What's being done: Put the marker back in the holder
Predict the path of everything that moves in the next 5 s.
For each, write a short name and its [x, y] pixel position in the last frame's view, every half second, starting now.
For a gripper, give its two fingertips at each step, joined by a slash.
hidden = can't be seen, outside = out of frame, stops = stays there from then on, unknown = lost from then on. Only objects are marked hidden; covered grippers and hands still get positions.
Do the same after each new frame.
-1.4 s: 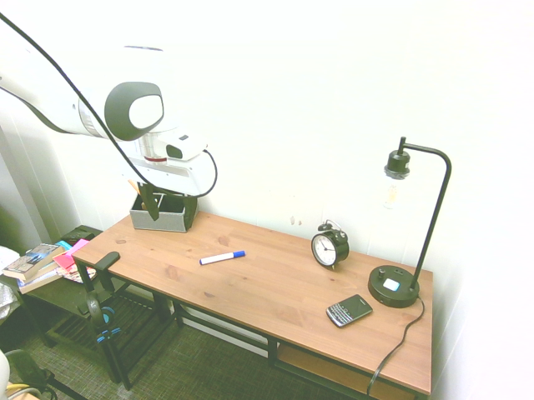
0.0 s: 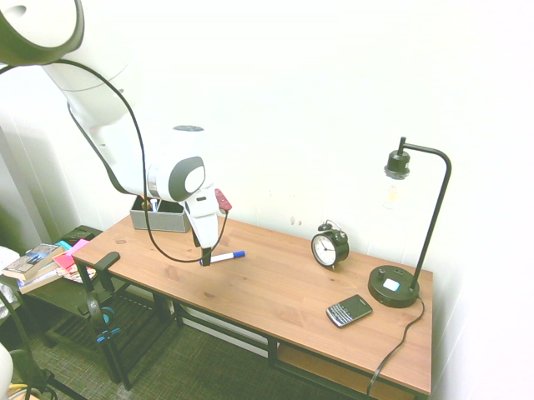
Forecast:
white marker with blue cap: [223, 258] [223, 258] [223, 258] [222, 256] [209, 243] [188, 220] [166, 196] [161, 199] [161, 204] [166, 206] [167, 208]
gripper: [206, 262]/[199, 244] [212, 268]/[205, 251] [216, 266]/[209, 250] [215, 261]/[210, 252] [212, 257]/[210, 253] [191, 218]/[190, 216] [158, 195]/[158, 194] [152, 197]/[152, 195] [157, 200]/[157, 198] [161, 204]/[160, 198] [164, 198]/[159, 183]

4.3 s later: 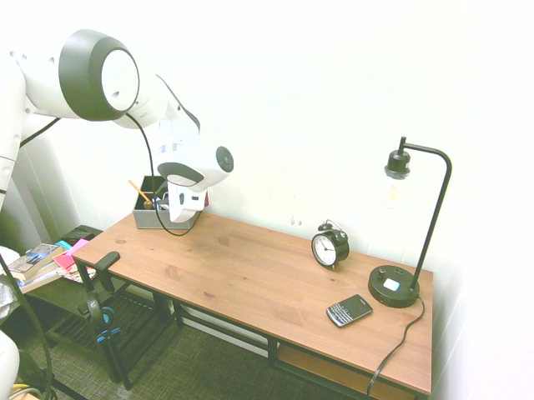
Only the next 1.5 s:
gripper: [159, 202]/[159, 197] [162, 205]/[161, 195] [168, 192]/[153, 172] [190, 207]/[161, 196]

